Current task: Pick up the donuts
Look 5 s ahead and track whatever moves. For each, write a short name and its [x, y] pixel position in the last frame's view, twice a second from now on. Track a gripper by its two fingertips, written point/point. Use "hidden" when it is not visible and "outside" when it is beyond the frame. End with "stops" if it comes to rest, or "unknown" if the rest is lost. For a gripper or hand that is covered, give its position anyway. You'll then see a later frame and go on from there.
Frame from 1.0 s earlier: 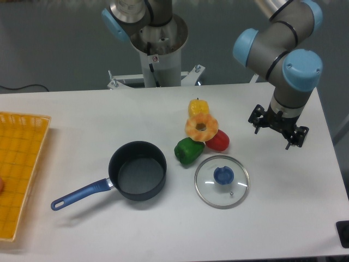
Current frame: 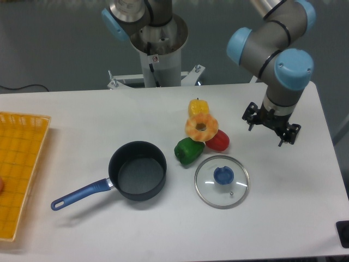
orange glazed donut: [202, 127] [202, 127] [202, 127] [202, 127] [202, 127] [202, 127] [202, 128] [204, 129] [204, 131] [210, 131] [218, 129]
gripper: [280, 142]/[252, 128] [267, 135]/[240, 121] [251, 128]/[225, 117] [241, 128]/[215, 118] [231, 135]/[206, 125] [224, 138]/[201, 128] [222, 138]/[202, 128] [218, 136]/[207, 131] [214, 134]/[211, 133] [220, 134]/[217, 132] [229, 132]/[226, 130]

